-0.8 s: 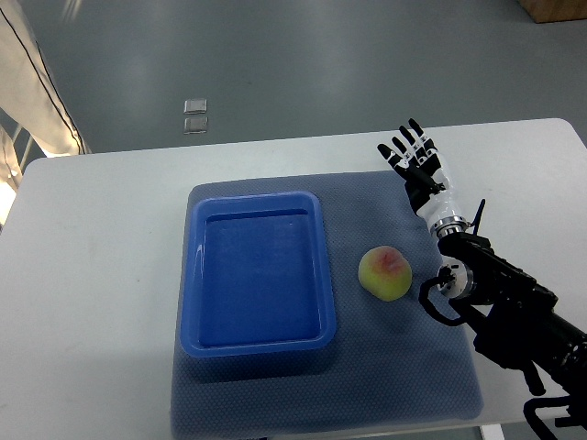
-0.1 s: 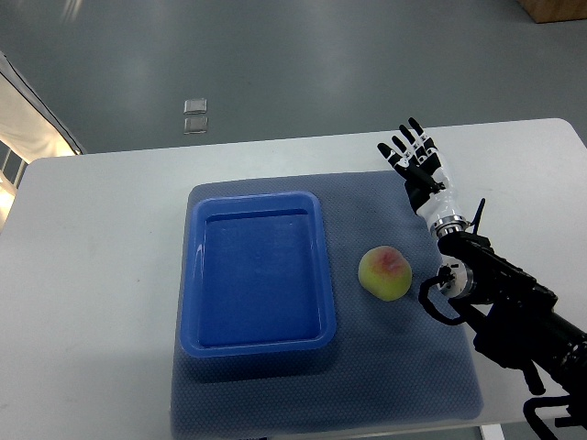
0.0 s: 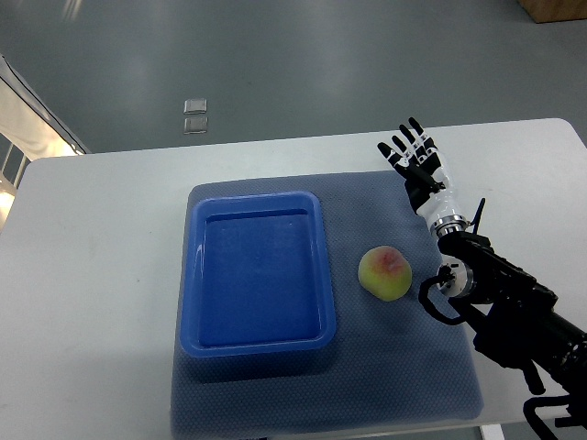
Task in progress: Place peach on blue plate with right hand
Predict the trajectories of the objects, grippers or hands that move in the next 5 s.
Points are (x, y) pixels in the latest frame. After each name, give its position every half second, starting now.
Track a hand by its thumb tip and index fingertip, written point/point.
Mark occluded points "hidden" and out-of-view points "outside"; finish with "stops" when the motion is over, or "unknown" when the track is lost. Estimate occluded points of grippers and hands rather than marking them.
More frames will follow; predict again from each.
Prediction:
white and black robot hand: (380, 145)/(411, 119) (380, 144)/(411, 119) (380, 144)/(411, 118) (385, 149)/(408, 117) (399, 164)/(402, 114) (413, 178)/(395, 112) (430, 215)/(382, 166) (440, 257)/(367, 232) (419, 286)/(347, 263) (406, 295)/(336, 270) (397, 304)/(333, 277)

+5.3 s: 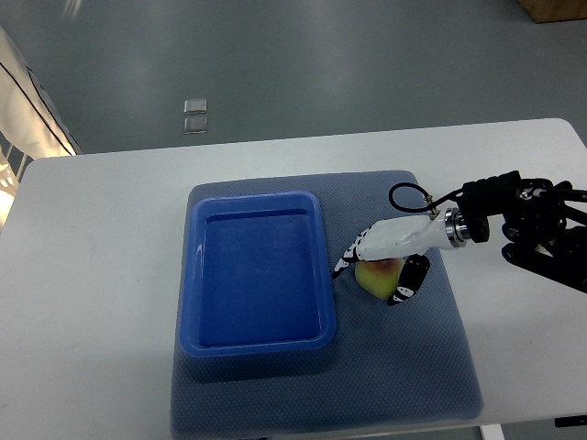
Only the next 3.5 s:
yellow-red peach: (381, 272) (380, 263) (375, 256) (323, 230) (237, 266) (244, 262) (250, 260) (251, 258)
white and black robot hand: (389, 303)/(333, 277) (387, 292)/(340, 268) (382, 285)/(336, 262) (331, 259)/(284, 237) (248, 297)/(195, 276) (254, 301)/(189, 267) (247, 231)/(203, 168) (307, 139)/(312, 79)

